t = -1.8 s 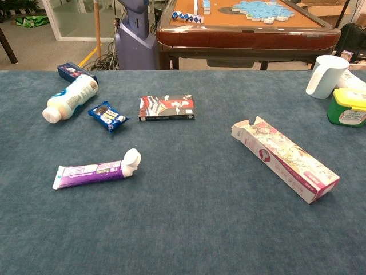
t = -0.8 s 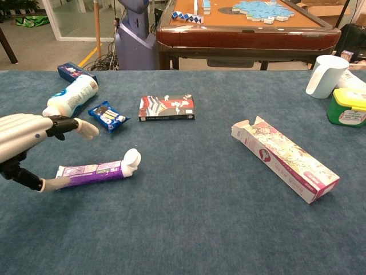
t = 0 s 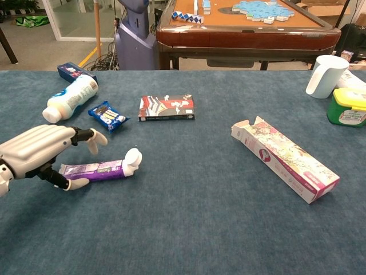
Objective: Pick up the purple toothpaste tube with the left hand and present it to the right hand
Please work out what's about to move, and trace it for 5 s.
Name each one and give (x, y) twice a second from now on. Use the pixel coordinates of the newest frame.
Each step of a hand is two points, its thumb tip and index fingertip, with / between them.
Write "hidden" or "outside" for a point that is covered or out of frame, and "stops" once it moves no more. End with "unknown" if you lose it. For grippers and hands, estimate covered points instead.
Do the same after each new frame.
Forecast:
purple toothpaste tube: (99, 171) (99, 166) (99, 166) (100, 166) (97, 151) (114, 107) (136, 87) (146, 81) (147, 79) (146, 77) (143, 69)
left robot hand: (89, 180)/(106, 143) (85, 173)/(102, 142) (89, 175)/(104, 153) (93, 171)/(102, 158) (89, 153)/(98, 144) (104, 111)/(114, 99) (125, 91)/(136, 77) (134, 85)/(143, 72) (134, 84)/(143, 70) (132, 82)/(140, 70) (129, 74)/(137, 61)
right robot hand: outside outside outside outside outside outside (298, 11)/(280, 0) (203, 27)/(188, 22) (190, 44)/(177, 37) (191, 60)/(181, 51) (180, 37)/(179, 45)

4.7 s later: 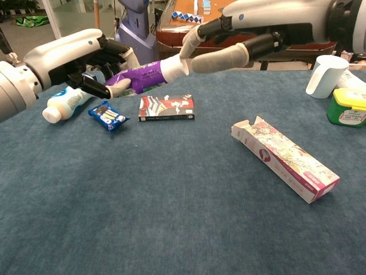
purple toothpaste tube: (146, 76) (141, 65) (138, 60) (136, 50) (134, 36) (134, 31) (138, 30) (136, 31) (136, 32) stops
left robot hand: (130, 81)/(139, 69) (129, 69)/(136, 56) (127, 64)/(133, 51) (127, 52)/(131, 41) (126, 38)/(129, 26) (125, 30)/(127, 19) (129, 29)/(131, 17) (127, 29)/(130, 17) (128, 32)/(130, 19) (129, 34)/(132, 21) (130, 34)/(132, 22)
right robot hand: (192, 65)/(182, 57) (172, 19)/(177, 37) outside outside outside outside outside outside outside (172, 0)/(164, 24) (169, 0)/(164, 24)

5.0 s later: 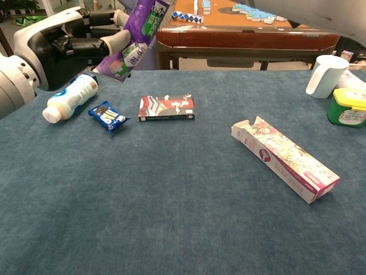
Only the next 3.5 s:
purple toothpaste tube: (138, 33) (138, 33) (139, 35) (140, 47) (120, 98) (105, 139) (99, 157) (99, 158)
left robot hand: (130, 34)/(132, 22) (130, 35)/(133, 23) (131, 35)/(134, 25) (128, 50)/(133, 39) (110, 97)/(120, 89) (100, 135)/(110, 129) (81, 143)/(105, 113) (17, 95)/(36, 62)

